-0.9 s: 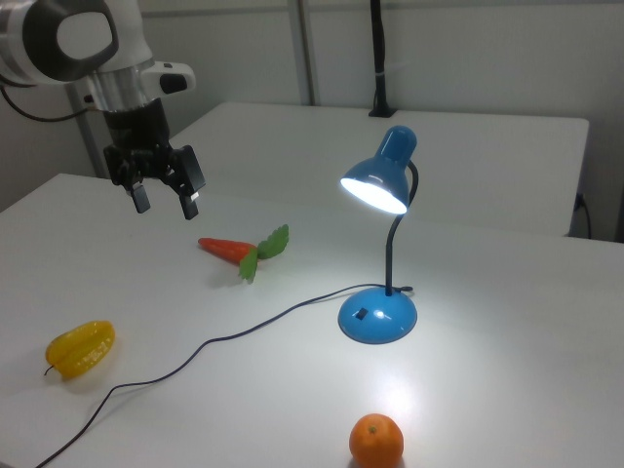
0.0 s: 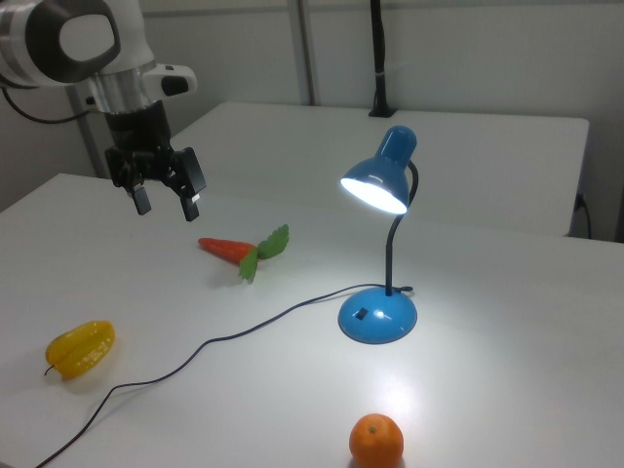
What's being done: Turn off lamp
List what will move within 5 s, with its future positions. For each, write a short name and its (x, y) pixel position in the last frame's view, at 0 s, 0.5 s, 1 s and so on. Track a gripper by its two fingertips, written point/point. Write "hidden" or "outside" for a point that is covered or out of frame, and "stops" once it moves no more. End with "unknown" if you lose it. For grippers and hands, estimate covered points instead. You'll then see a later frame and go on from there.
black robot gripper: (144, 213)/(191, 219) (154, 218)/(183, 222) (163, 223)/(175, 226) (196, 247)/(203, 249) (235, 277)/(241, 277) (274, 306)/(279, 306) (316, 320)/(321, 319) (344, 325)/(349, 323) (350, 322)/(355, 320) (356, 319)/(361, 317) (352, 326)/(357, 324)

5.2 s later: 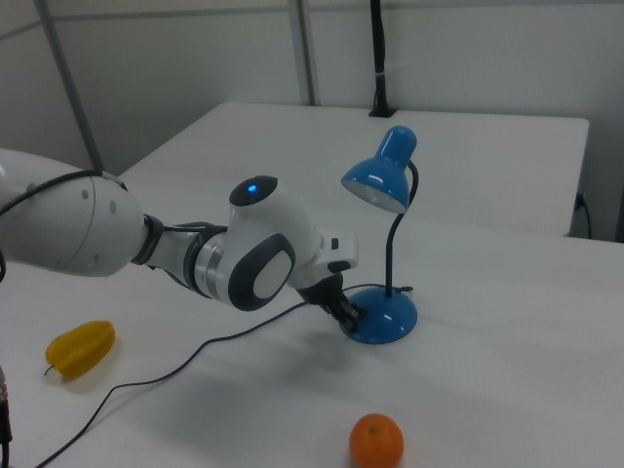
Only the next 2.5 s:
black robot gripper: (350, 330)/(355, 328) (303, 310)/(308, 308) (234, 271)/(239, 271) (179, 237)/(186, 237) (160, 223)/(178, 224) (157, 218)/(196, 221)

